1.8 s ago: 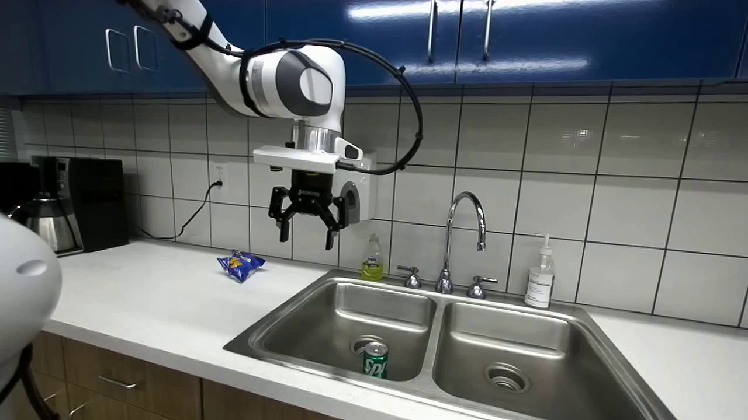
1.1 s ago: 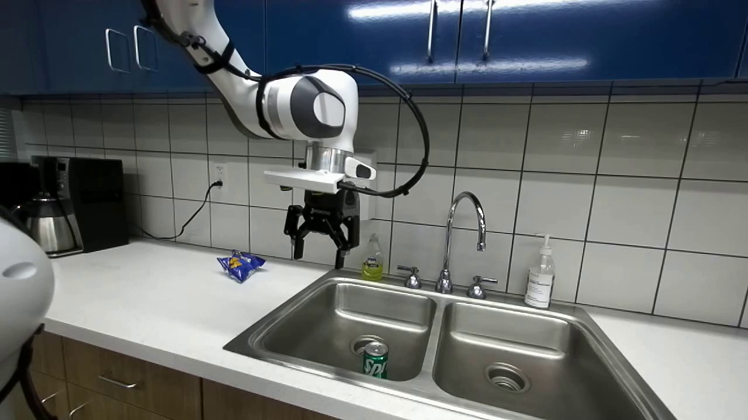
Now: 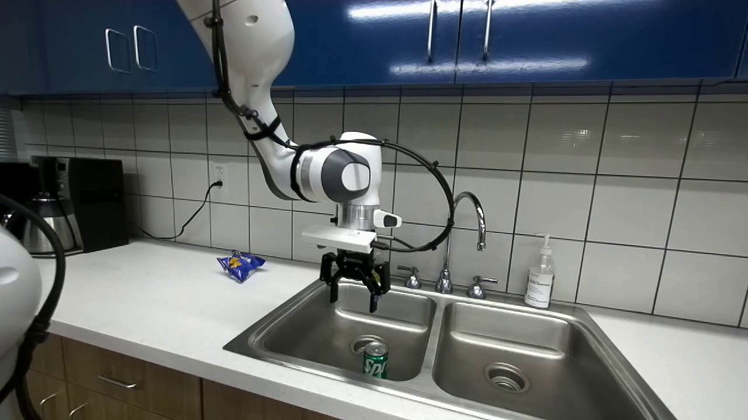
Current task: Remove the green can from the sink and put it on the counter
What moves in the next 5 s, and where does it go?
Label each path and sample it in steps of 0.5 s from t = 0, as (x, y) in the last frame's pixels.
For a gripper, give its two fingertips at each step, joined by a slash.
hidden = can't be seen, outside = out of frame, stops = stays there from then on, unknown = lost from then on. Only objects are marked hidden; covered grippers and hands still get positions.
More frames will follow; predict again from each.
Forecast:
gripper: (372, 311)/(335, 303) (381, 327)/(343, 320) (385, 336)/(348, 328) (390, 344)/(354, 336) (388, 350)/(353, 341) (389, 354)/(353, 345) (390, 359)/(354, 350) (390, 363)/(354, 353) (389, 366)/(354, 356) (390, 367)/(355, 357) (385, 369)/(360, 362)

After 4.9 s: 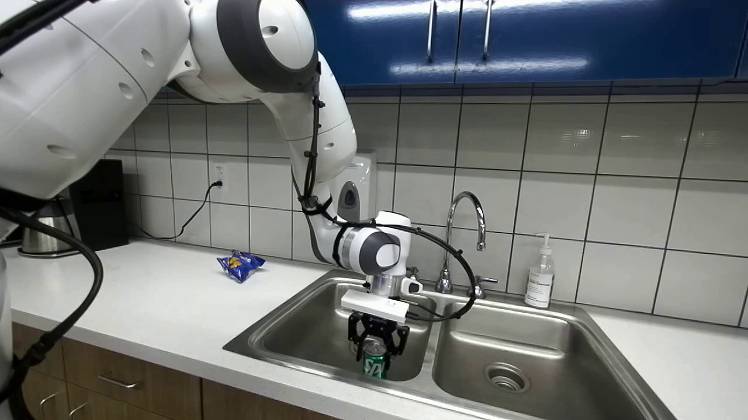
green soda can: (375, 365) (374, 363) (375, 354) (372, 329) (354, 300) (320, 286) (285, 280) (258, 283) (241, 287) (231, 290) (228, 292)
gripper: (387, 369)/(359, 361) (385, 369)/(361, 362) (386, 358)/(362, 352) (384, 329)/(360, 324) (366, 301)/(342, 298) (333, 279)/(308, 279) (296, 274)/(270, 276) (270, 276)/(244, 278) (254, 281)/(228, 284) (244, 283)/(219, 285) (242, 284)/(218, 286)

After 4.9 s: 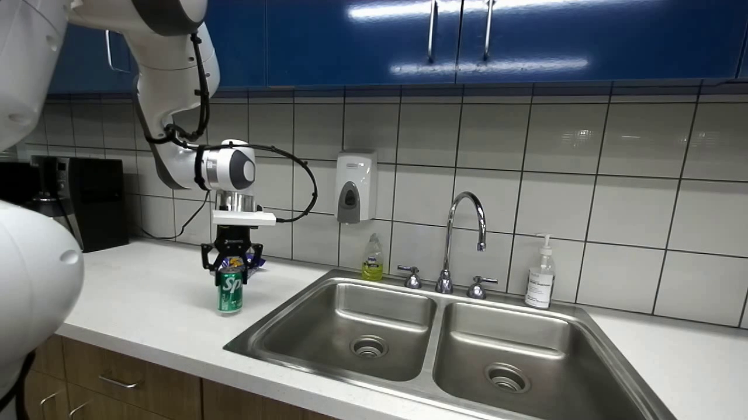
gripper: (243, 283)/(219, 285) (239, 286)/(215, 288) (247, 281)/(211, 284) (250, 273)/(215, 276) (251, 264)/(216, 268) (261, 261)/(225, 264) (275, 263)/(238, 265) (292, 270)/(253, 271) (295, 280)/(253, 279) (295, 289)/(252, 285) (298, 292)/(255, 286)

